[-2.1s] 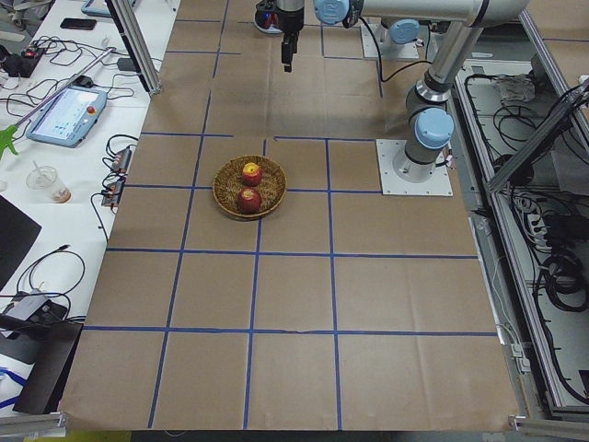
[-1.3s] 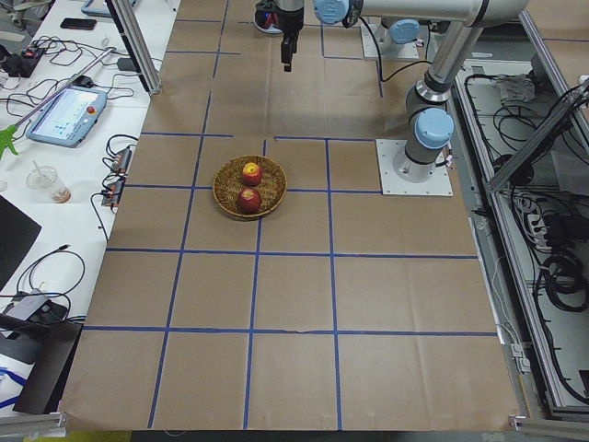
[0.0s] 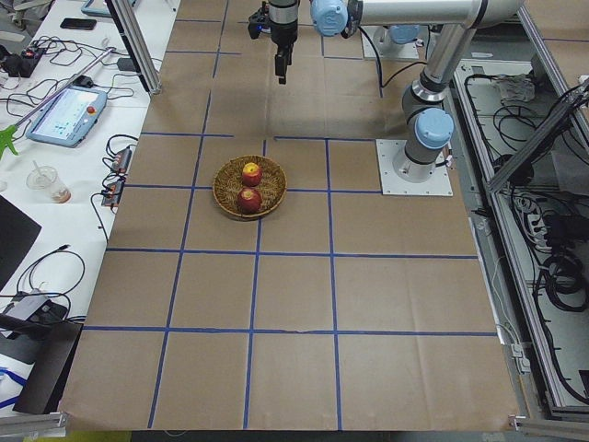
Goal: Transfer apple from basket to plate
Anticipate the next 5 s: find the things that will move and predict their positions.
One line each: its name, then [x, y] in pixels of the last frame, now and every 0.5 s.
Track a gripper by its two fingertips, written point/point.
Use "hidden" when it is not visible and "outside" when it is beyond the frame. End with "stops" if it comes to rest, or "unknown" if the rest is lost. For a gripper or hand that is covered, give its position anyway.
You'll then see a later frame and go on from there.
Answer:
red-yellow apple: [251, 174] [251, 174] [251, 174] [251, 174] [252, 162] [253, 136] [255, 110] [262, 98] [270, 89] stops
robot's left gripper: [283, 84]/[288, 66] [255, 125]/[263, 107] [237, 170]/[246, 150] [245, 182]/[252, 162] [248, 186]/[253, 167] [244, 174]/[248, 163] [249, 123]/[251, 113] [266, 93]/[267, 85] [270, 94]/[270, 85] [269, 94]/[269, 85] [266, 90]/[268, 76]

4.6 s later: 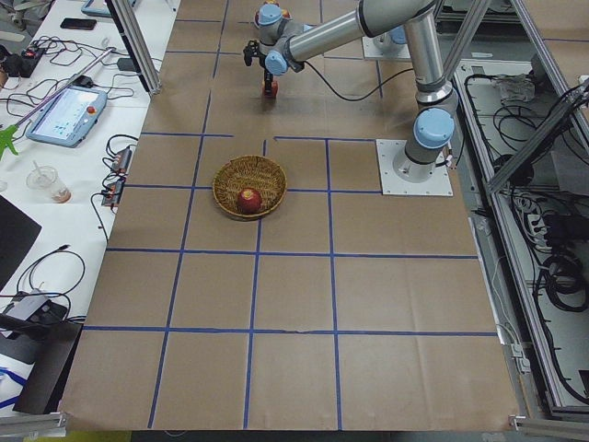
red-yellow apple: [269, 88] [269, 88] [269, 88] [269, 88] [269, 88] [269, 88] [268, 86] [263, 66] [258, 46] [255, 17] hidden
robot's left gripper: [269, 94]/[269, 85] [266, 89]/[267, 74] [266, 67]/[268, 52] [289, 57]/[292, 40] [293, 63]/[296, 45] stops
robot's right gripper: outside outside outside [268, 4]/outside [262, 42]/[265, 29] [259, 79]/[262, 65] [265, 95]/[267, 81] [269, 97]/[270, 84] [260, 72]/[262, 63] [256, 19]/[257, 11] outside

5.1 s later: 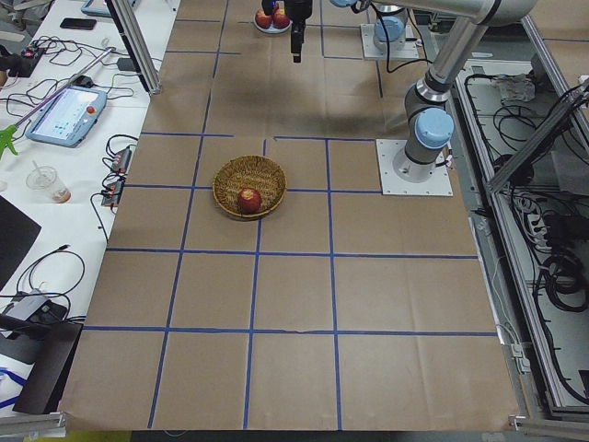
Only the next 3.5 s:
robot's right gripper: outside [270, 1]/outside [272, 4]/outside [272, 4]/outside outside outside outside outside

